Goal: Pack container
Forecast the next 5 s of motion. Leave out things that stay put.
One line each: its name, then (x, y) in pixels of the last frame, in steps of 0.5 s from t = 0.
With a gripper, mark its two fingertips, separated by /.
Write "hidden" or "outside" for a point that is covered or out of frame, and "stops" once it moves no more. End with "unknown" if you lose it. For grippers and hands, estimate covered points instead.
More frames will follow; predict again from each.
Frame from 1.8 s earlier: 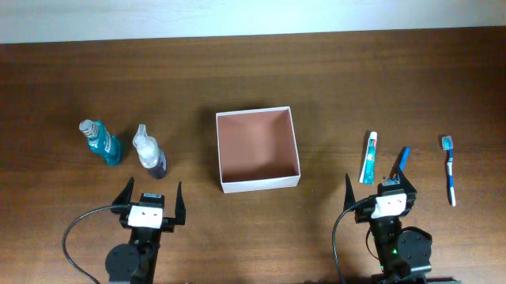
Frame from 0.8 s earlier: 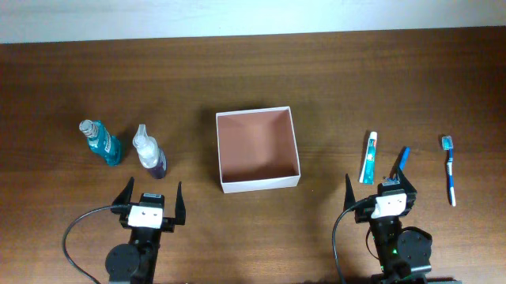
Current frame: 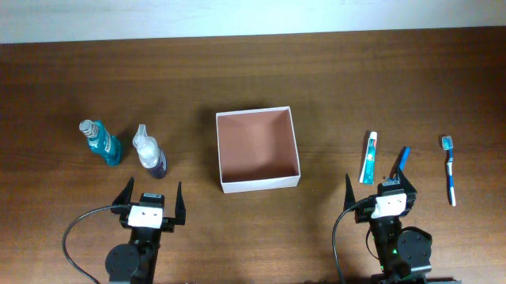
clear pump bottle with purple liquid: (150, 153) (150, 153) (150, 153) (150, 153) (150, 153) (150, 153) (150, 153) (150, 156) (161, 151) (190, 130) (232, 125)
robot's left gripper: (135, 178)/(178, 183) (135, 179)/(178, 182) (125, 168)/(171, 170) (123, 149)/(169, 149) (123, 147)/(163, 142) (136, 145)/(162, 143) (139, 142)/(158, 140) (142, 140)/(154, 139) (141, 138)/(152, 137) (180, 97)/(187, 98) (241, 92)/(248, 95)
robot's right gripper: (349, 175)/(391, 169) (348, 175)/(389, 170) (353, 178)/(395, 175) (354, 169)/(398, 168) (368, 165)/(412, 172) (368, 166)/(412, 173) (368, 166)/(412, 174) (368, 166)/(412, 174) (368, 167)/(412, 174) (369, 167)/(412, 174) (378, 167)/(422, 177)

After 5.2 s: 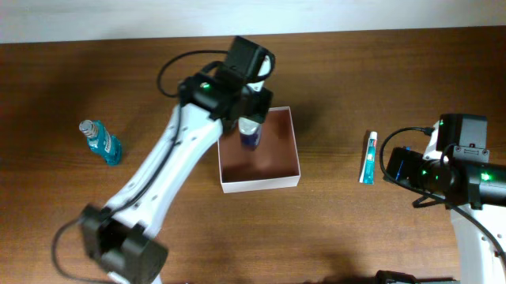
clear pump bottle with purple liquid: (251, 125) (275, 123) (272, 127) stops
teal mouthwash bottle: (102, 144) (102, 144) (102, 144) (102, 144) (102, 144) (102, 144) (102, 144) (102, 144) (104, 143) (132, 136) (224, 112)
robot's left gripper: (253, 98)/(260, 100) (279, 98)/(286, 101) (273, 100)/(292, 107) (261, 89)/(289, 101) (92, 94)/(132, 88) (69, 127)/(103, 114) (80, 139)/(112, 128) (87, 134)/(104, 128) (91, 133)/(102, 129) (111, 123)/(122, 119) (221, 103)/(234, 105)

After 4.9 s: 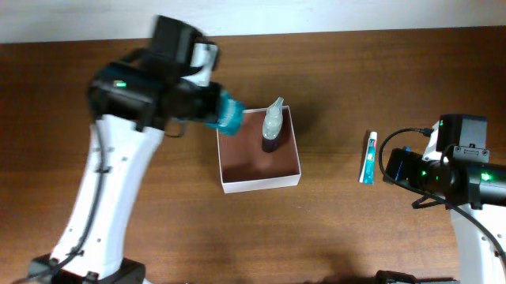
teal mouthwash bottle: (221, 110) (239, 121) (241, 126) stops
robot's left gripper: (206, 103)/(220, 104) (234, 107)/(245, 108) (234, 111)/(246, 112) (223, 108)/(253, 112) (121, 120)/(161, 117) (134, 171)/(171, 167) stops
robot's right gripper: (390, 168)/(433, 183) (390, 169)/(433, 183) (390, 169)/(433, 184) (390, 169)/(433, 184) (391, 147)/(439, 158) (366, 135)/(405, 142) (352, 149)/(387, 155) (354, 149)/(388, 158) (355, 152)/(389, 160) (369, 158)/(379, 160) (374, 162)/(374, 162)

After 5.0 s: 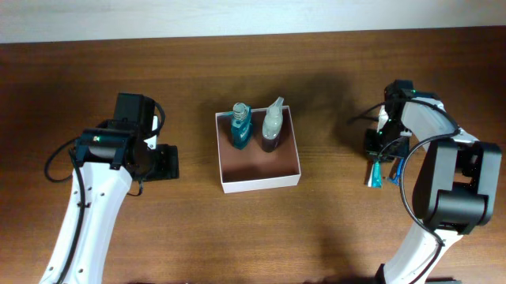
teal and white toothpaste tube: (376, 162) (364, 118) (273, 155) (260, 160) (256, 164) stops
blue disposable razor: (399, 166) (399, 166) (399, 166) (399, 166) (399, 166) (399, 166) (399, 166) (399, 166) (402, 170) (393, 137) hidden
robot's left gripper: (136, 171)/(172, 168) (133, 170)/(169, 166) (103, 176)/(136, 161) stops
robot's right gripper: (374, 162)/(374, 162) (354, 118)/(354, 118) (265, 145)/(265, 145) (258, 169)/(262, 155) (302, 112)/(329, 95) (410, 139)/(438, 152) (391, 155)/(415, 168) (393, 162)/(409, 171) (401, 167)/(401, 167) (395, 151)/(395, 151) (275, 149)/(275, 149)

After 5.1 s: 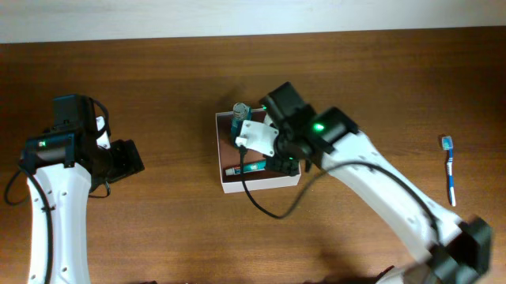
blue and white toothbrush: (450, 170) (450, 170) (450, 170) (450, 170) (450, 170) (450, 170) (450, 170) (447, 169) (364, 130) (301, 131) (263, 161)
robot's right gripper: (269, 155)/(269, 155) (263, 170)/(267, 152) (394, 94)/(429, 84) (439, 136)/(469, 143) (438, 161)/(464, 170) (432, 165)/(456, 174) (445, 169)/(447, 170) (443, 167)/(443, 167) (392, 102)/(392, 102) (273, 151)/(273, 151) (262, 163)/(262, 163)

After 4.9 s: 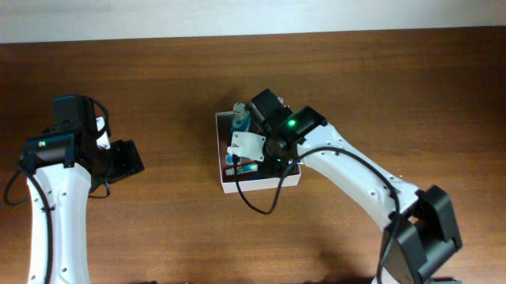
blue and white toothbrush: (263, 161) (261, 162) (257, 168) stops
robot's left gripper: (105, 180)/(138, 165) (105, 180)/(138, 165) (105, 180)/(138, 165) (105, 180)/(138, 165) (105, 180)/(138, 165) (105, 180)/(138, 165) (104, 178)/(138, 163) (124, 136)/(167, 132) (116, 156)/(163, 154) (112, 197)/(161, 196) (112, 197)/(161, 196)
robot's right gripper: (263, 163)/(263, 163) (259, 163)/(259, 163) (257, 170)/(258, 159) (276, 110)/(281, 104) (333, 146)/(333, 146) (301, 166)/(301, 166) (308, 157)/(310, 156) (347, 110)/(386, 110) (371, 143)/(415, 146) (386, 190)/(434, 197) (388, 193)/(437, 199)

